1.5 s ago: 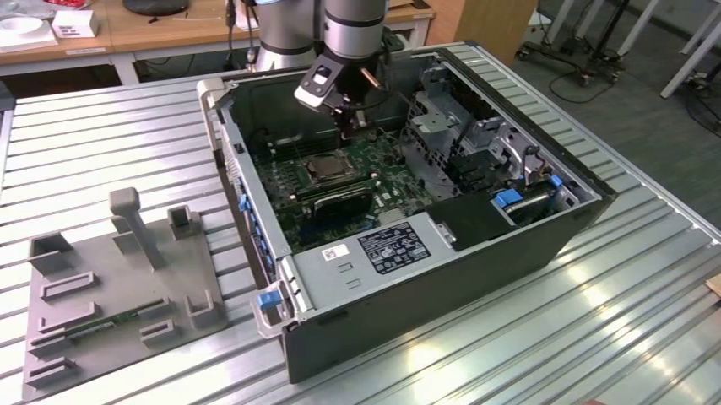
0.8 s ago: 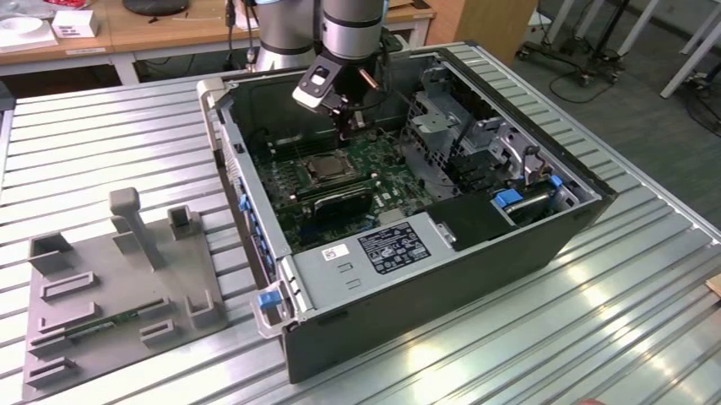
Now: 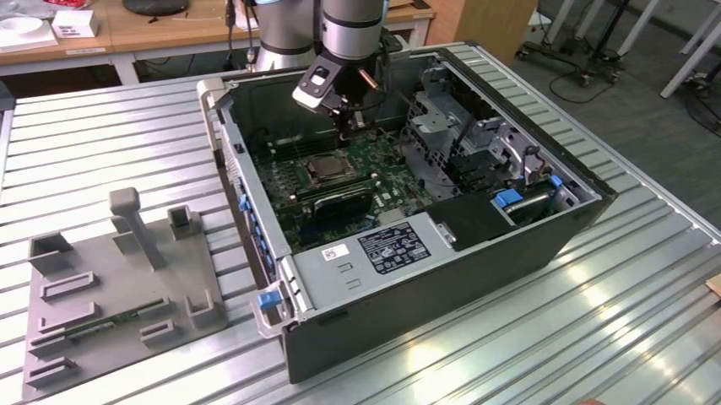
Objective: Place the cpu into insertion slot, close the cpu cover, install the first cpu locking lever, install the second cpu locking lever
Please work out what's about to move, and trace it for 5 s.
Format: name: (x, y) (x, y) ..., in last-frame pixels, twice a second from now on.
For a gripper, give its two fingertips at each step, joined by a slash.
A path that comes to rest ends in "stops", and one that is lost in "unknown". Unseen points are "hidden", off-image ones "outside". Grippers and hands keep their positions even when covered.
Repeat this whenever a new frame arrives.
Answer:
metal CPU locking lever: (338, 141) (337, 141) (335, 143) (333, 145) (331, 147) (329, 150) stops
gripper: (345, 151)/(345, 151) (343, 152)/(343, 152) (342, 154)/(342, 154) (341, 158)/(341, 158) (338, 159)/(338, 159) (337, 162)/(336, 161) stops

